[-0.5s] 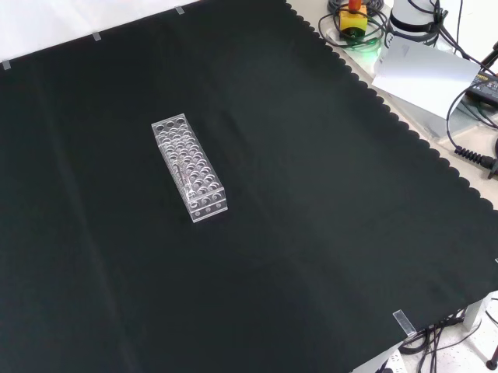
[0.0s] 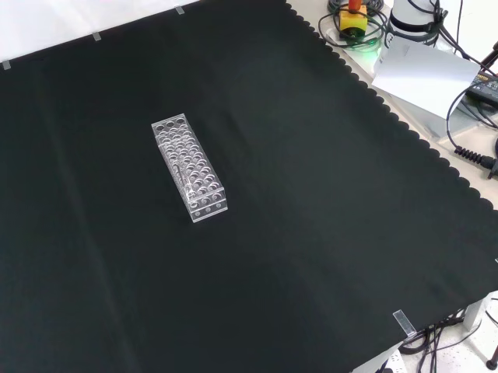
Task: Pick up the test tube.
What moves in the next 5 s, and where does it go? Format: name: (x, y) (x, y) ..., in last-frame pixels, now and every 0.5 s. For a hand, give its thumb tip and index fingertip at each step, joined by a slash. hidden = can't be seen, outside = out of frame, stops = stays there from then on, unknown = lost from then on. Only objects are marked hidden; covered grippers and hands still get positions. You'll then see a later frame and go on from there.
white and black robot hand: outside outside outside outside outside (226, 92)/(156, 95) (215, 113)/(151, 118) (201, 138)/(145, 148) (200, 152)/(151, 164) (203, 162)/(160, 173) (202, 169)/(169, 178)

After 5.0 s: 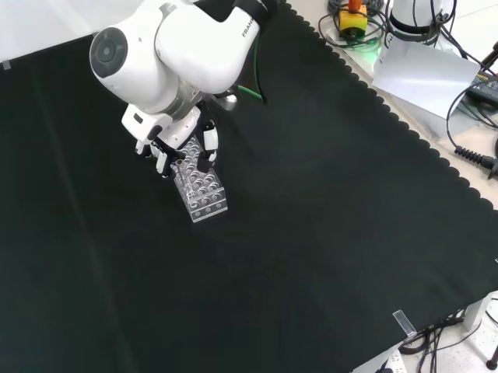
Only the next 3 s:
clear glass test tube: (184, 183) (184, 183) (184, 182) (184, 180) (176, 175) (169, 163) (163, 148)
white and black robot hand: (202, 169)/(169, 178) (197, 174)/(172, 179) (193, 179)/(175, 181) (191, 181)/(175, 180) (183, 175)/(168, 173) (177, 162)/(161, 160) (172, 145)/(156, 144)

